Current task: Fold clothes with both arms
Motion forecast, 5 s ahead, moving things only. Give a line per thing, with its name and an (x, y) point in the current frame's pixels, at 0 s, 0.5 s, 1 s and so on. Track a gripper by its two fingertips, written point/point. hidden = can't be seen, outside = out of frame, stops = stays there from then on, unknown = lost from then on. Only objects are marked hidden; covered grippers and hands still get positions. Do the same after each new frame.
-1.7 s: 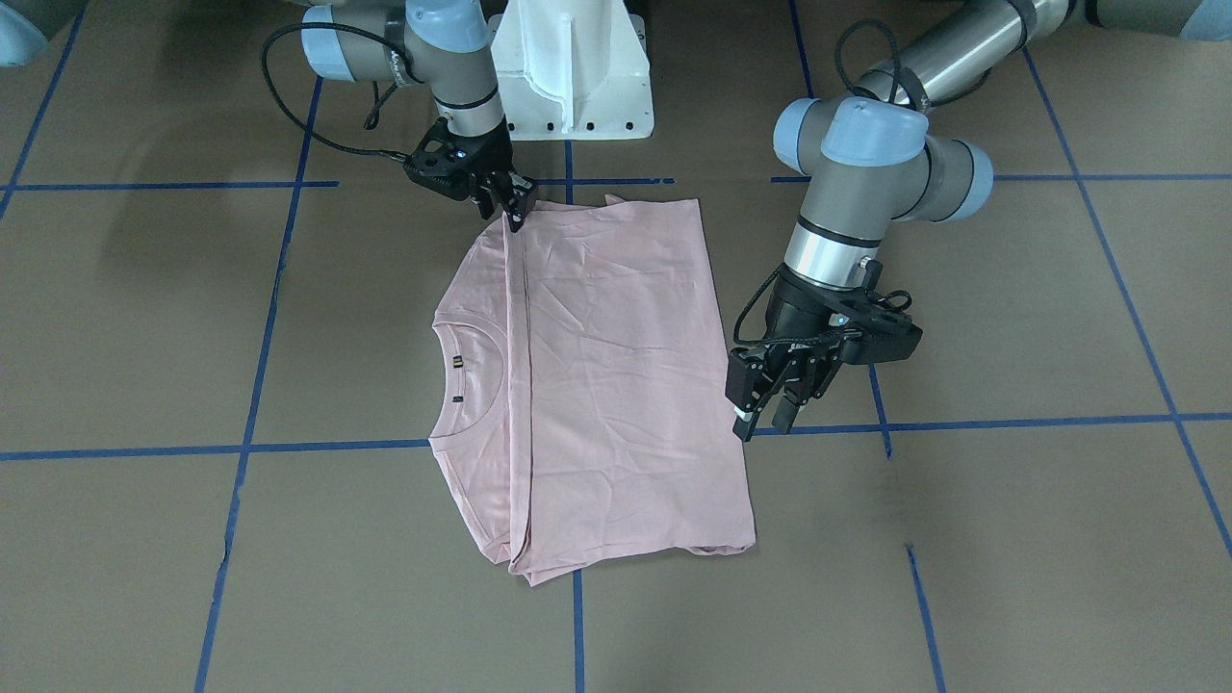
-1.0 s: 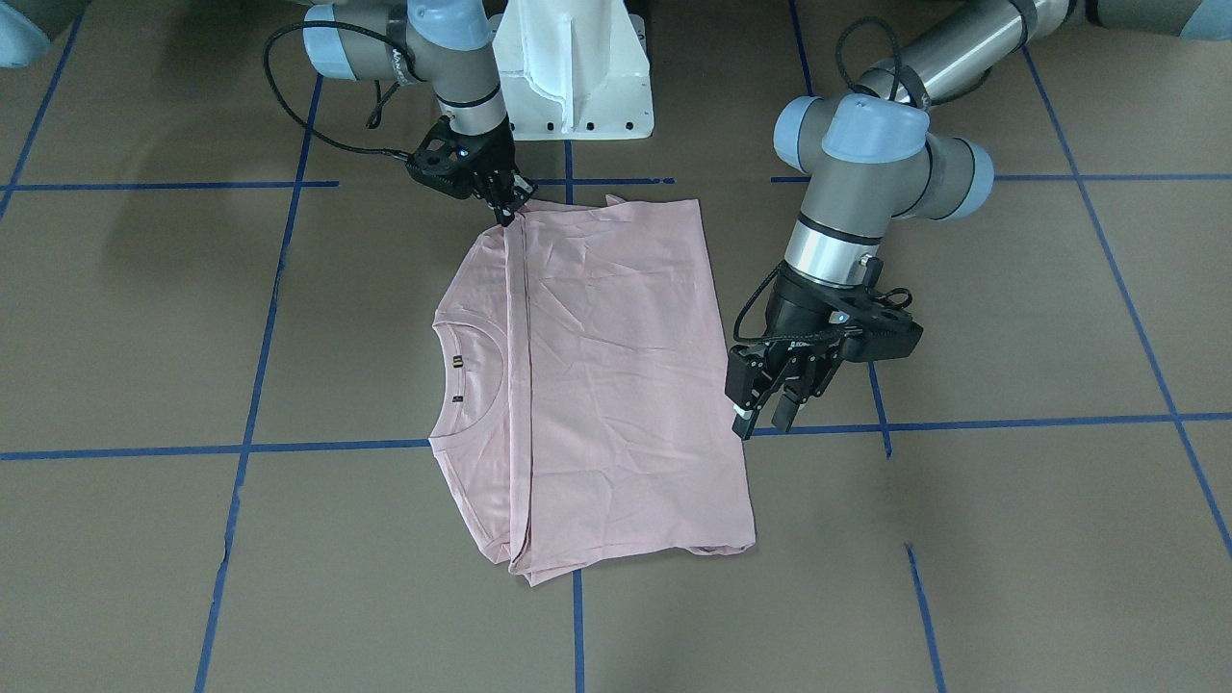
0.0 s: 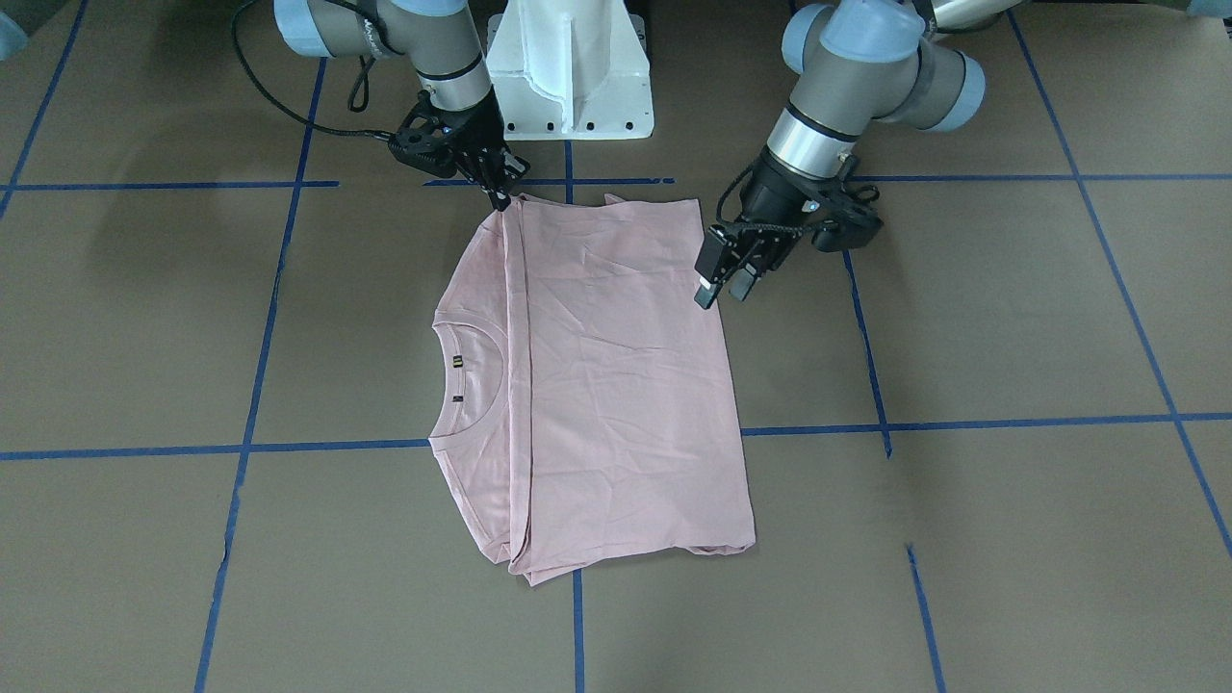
pink t-shirt: (593, 387) (593, 387) (593, 387) (593, 387) (593, 387) (591, 382) (584, 356) (574, 318) (574, 368) (574, 380) (574, 388)
robot's left gripper: (734, 299)/(702, 305) (702, 227)/(672, 236) (703, 218)/(675, 230) (708, 213)/(680, 225) (700, 207)/(678, 216) (686, 207)/(685, 207) (676, 150)/(675, 150) (671, 159)/(670, 159) (672, 264)/(671, 264) (697, 329)/(696, 329) (708, 346)/(707, 346)
robot's right gripper: (503, 209)/(503, 208) (503, 207)/(503, 206) (503, 206)/(503, 206) (504, 206)/(504, 205) (504, 206)/(504, 206) (503, 206)/(503, 206) (487, 155)/(487, 154) (476, 177)/(476, 176) (484, 277)/(483, 277) (489, 361)/(488, 361) (500, 416)/(500, 416)

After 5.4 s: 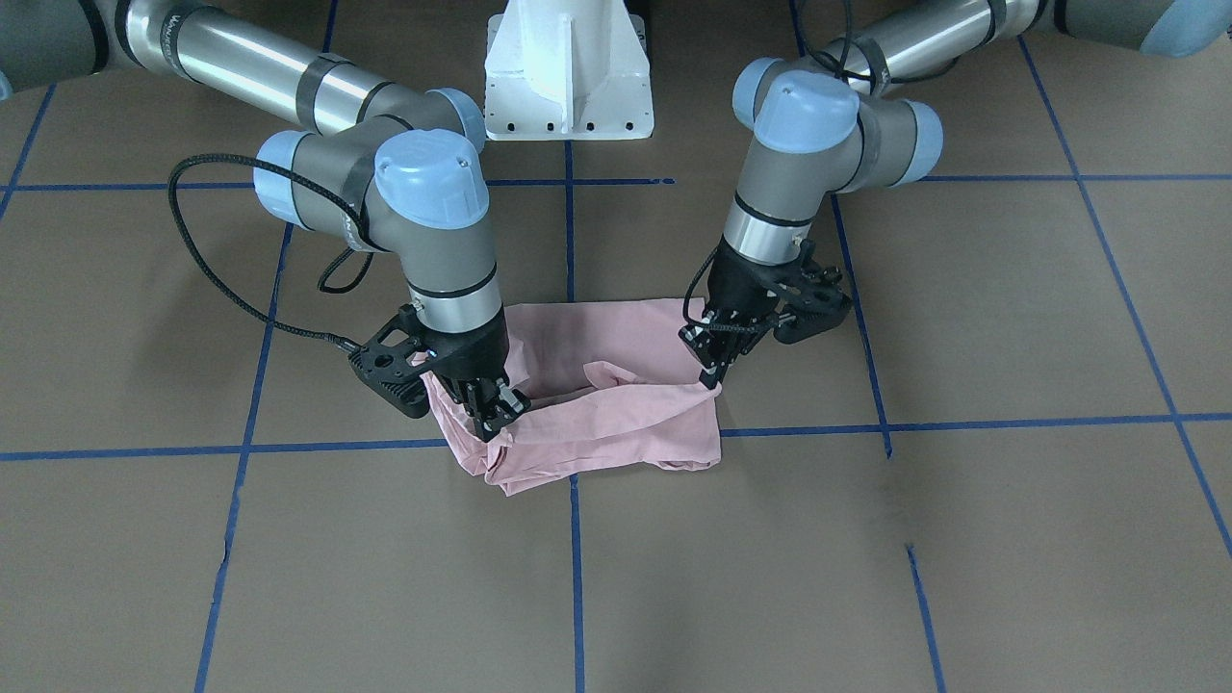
robot's left gripper: (711, 387)/(710, 388) (795, 487)/(766, 496) (859, 454)/(820, 459) (1105, 412)/(1056, 403) outside outside outside outside outside outside outside
robot's right gripper: (490, 438)/(490, 437) (465, 516)/(435, 496) (374, 524)/(315, 492) (40, 505)/outside outside outside outside outside outside stops

